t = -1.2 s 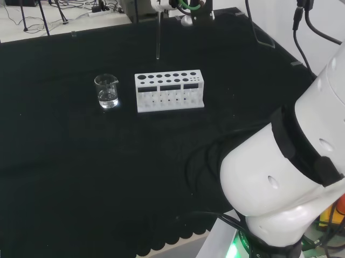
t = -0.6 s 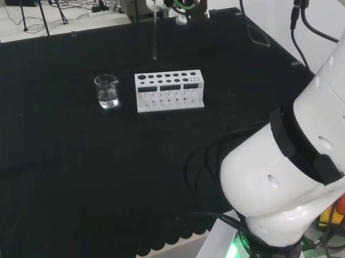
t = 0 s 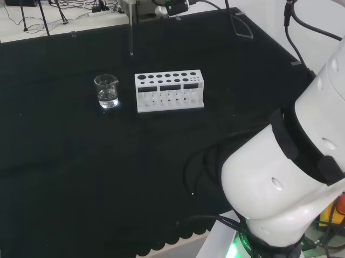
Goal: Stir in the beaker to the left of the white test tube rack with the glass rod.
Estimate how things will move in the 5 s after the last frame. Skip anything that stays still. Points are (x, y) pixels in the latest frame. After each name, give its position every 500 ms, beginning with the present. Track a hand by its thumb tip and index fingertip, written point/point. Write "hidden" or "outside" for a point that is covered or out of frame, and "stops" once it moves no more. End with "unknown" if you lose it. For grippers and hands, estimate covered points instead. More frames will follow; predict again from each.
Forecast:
glass rod: (131, 21) (114, 23) (104, 29) (101, 35) (104, 43) (103, 56) (101, 63) (104, 65) (108, 66) (107, 68) (102, 70)
five-fingered robot hand: (129, 1)/(134, 0) (112, 3)/(116, 0) (101, 9)/(106, 5) (99, 14)/(103, 11) (102, 24)/(106, 19) (101, 38)/(106, 33) (100, 46)/(104, 40) (103, 48)/(107, 42) (107, 49)/(112, 44) (106, 51)/(111, 46) (100, 53)/(105, 48)

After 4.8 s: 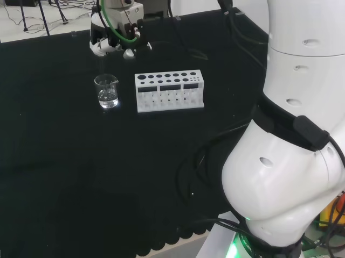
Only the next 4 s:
robot's hand: (104, 51) (106, 50) (110, 53) (100, 53) (100, 49) (110, 50) (104, 51) (103, 48) (110, 48)

